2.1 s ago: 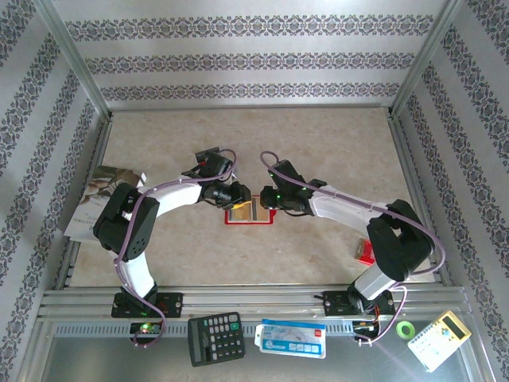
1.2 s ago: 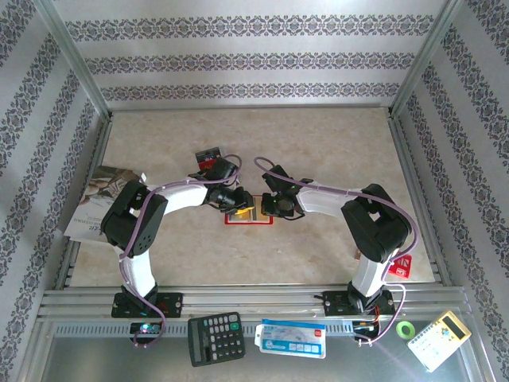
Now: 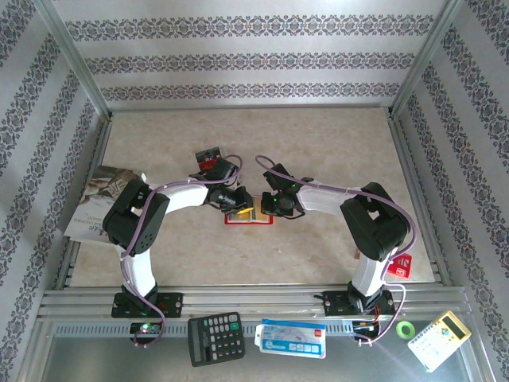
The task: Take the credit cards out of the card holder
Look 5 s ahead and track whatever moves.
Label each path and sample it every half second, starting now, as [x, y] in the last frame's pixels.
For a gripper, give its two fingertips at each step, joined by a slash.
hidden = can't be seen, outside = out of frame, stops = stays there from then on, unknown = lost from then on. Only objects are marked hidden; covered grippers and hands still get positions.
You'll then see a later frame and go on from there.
gold card with black stripe: [259, 208] [258, 208] [257, 208] [256, 208] [255, 208] [254, 208] [253, 208] [252, 208] [252, 207] [244, 205] [240, 205]
robot's left gripper: [250, 209]/[253, 208] [250, 210]/[252, 209] [249, 209]/[250, 209] [246, 209]/[248, 208] [246, 208]/[248, 208] [245, 208]/[246, 207] [244, 207]/[244, 207] [242, 208]/[245, 206] [243, 207]/[244, 207] [236, 203]/[236, 203] [232, 202]/[232, 202]
robot's right gripper: [265, 210]/[268, 211] [265, 210]/[268, 211] [265, 210]/[268, 211] [265, 210]/[267, 211] [265, 210]/[267, 211] [266, 210]/[268, 210] [260, 202]/[262, 203] [257, 207]/[260, 208] [257, 208]/[260, 208] [258, 207]/[261, 208] [252, 204]/[257, 205]

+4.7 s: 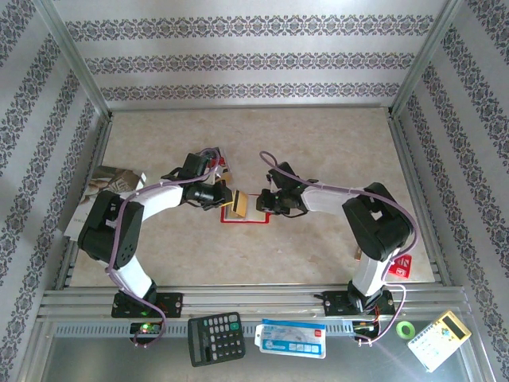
gold card with black stripe: [240, 204] [240, 205] [241, 207] [240, 207] [238, 194] [240, 182] [243, 173] [243, 167] [245, 162] [235, 159] [226, 163]
robot's left gripper: [233, 200]/[233, 200] [232, 203]/[232, 203] [233, 207]/[234, 206] [235, 208]/[236, 208] [230, 194]/[230, 194] [238, 181]/[238, 181] [238, 174]/[238, 174] [237, 175]/[239, 172] [241, 165]/[241, 164] [233, 162]/[233, 162] [218, 160]/[218, 160]
robot's right gripper: [258, 207]/[262, 208] [248, 205]/[252, 206] [246, 208]/[250, 209] [246, 208]/[250, 208] [245, 191]/[253, 193] [246, 166]/[251, 171] [247, 171]/[251, 176] [248, 166]/[248, 166] [249, 160]/[249, 160] [259, 167]/[268, 177] [272, 176]/[291, 187]

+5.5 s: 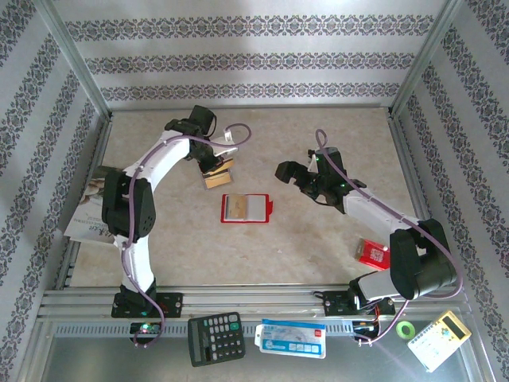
robot's left gripper: [218, 166]/[218, 166] [212, 166]/[212, 166] [212, 167]/[213, 172] [202, 146]/[212, 158] [169, 163]/[197, 170] [164, 167]/[193, 167] [168, 168]/[196, 168] [172, 169]/[199, 167] [194, 184]/[211, 180] [218, 198]/[227, 194] [228, 206]/[231, 204]
robot's right gripper: [278, 172]/[297, 184] [278, 172]/[296, 183] [278, 171]/[296, 182] [275, 173]/[294, 184] [250, 196]/[273, 201] [231, 203]/[252, 201] [240, 209]/[260, 207] [245, 210]/[260, 210] [249, 209]/[261, 210] stops

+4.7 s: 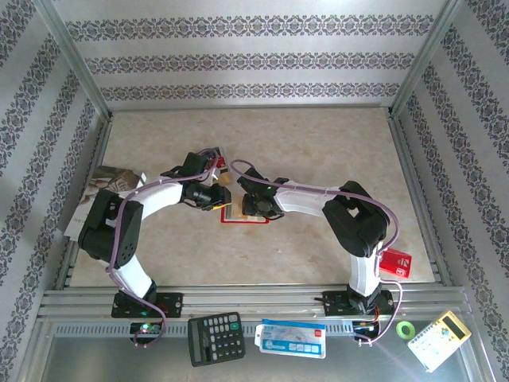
gold card with black stripe: [240, 207] [242, 207] [243, 206] [246, 206] [251, 207] [255, 208] stops
robot's left gripper: [225, 204]/[231, 202] [229, 205]/[233, 204] [233, 207]/[236, 206] [238, 205]/[241, 204] [250, 204]/[257, 201] [245, 199]/[251, 196] [245, 202]/[248, 200] [245, 204]/[248, 203] [244, 205]/[248, 203] [245, 205]/[247, 204] [242, 203]/[244, 202]
robot's right gripper: [249, 209]/[261, 210] [249, 209]/[261, 210] [249, 208]/[261, 209] [252, 197]/[265, 200] [265, 193]/[278, 198] [266, 196]/[275, 199] [258, 201]/[264, 202] [259, 206]/[265, 207] stops

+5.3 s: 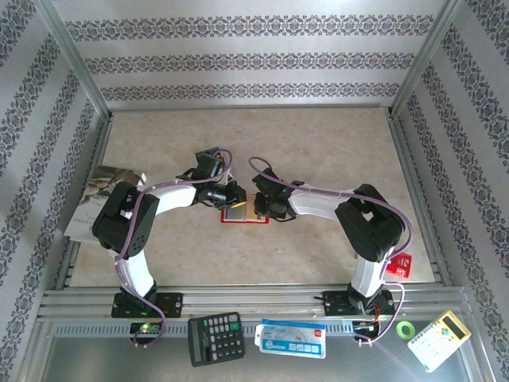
gold card with black stripe: [254, 208] [254, 208] [254, 208] [254, 208] [253, 207] [250, 207] [249, 207] [248, 207] [242, 203] [229, 187] [235, 169]
robot's left gripper: [245, 202]/[247, 200] [245, 206]/[247, 205] [246, 206]/[247, 206] [247, 206]/[248, 206] [247, 206]/[247, 205] [242, 205]/[242, 205] [241, 205]/[241, 205] [240, 205]/[242, 204] [241, 202]/[241, 202] [223, 182]/[223, 182] [230, 164]/[230, 164]
robot's right gripper: [260, 209]/[264, 211] [259, 209]/[264, 211] [260, 209]/[264, 210] [260, 209]/[264, 210] [261, 209]/[264, 210] [260, 209]/[263, 210] [249, 199]/[255, 200] [249, 206]/[255, 207] [248, 205]/[255, 207] [254, 196]/[262, 199] [246, 167]/[255, 173]

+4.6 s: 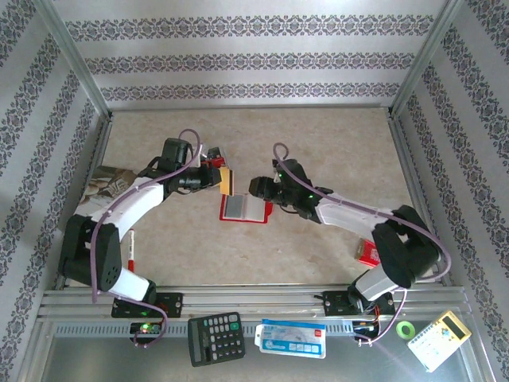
gold card with black stripe: [227, 181] [237, 166] [239, 163] [240, 156] [240, 153] [231, 158] [220, 157] [212, 152] [218, 158] [216, 166] [216, 171]
robot's left gripper: [222, 178]/[222, 178] [232, 163]/[232, 163] [233, 161]/[233, 161] [224, 159]/[228, 153] [232, 158]/[235, 153] [232, 156]/[232, 156] [209, 162]/[209, 162] [209, 152]/[209, 152] [217, 157]/[217, 157] [213, 166]/[213, 166] [213, 169]/[213, 169]
robot's right gripper: [251, 187]/[261, 190] [244, 167]/[252, 172] [244, 163]/[245, 164] [246, 155]/[246, 155] [245, 152]/[245, 152] [244, 154]/[246, 159] [258, 169]/[272, 179] [276, 170]/[294, 181] [278, 173]/[296, 184] stops

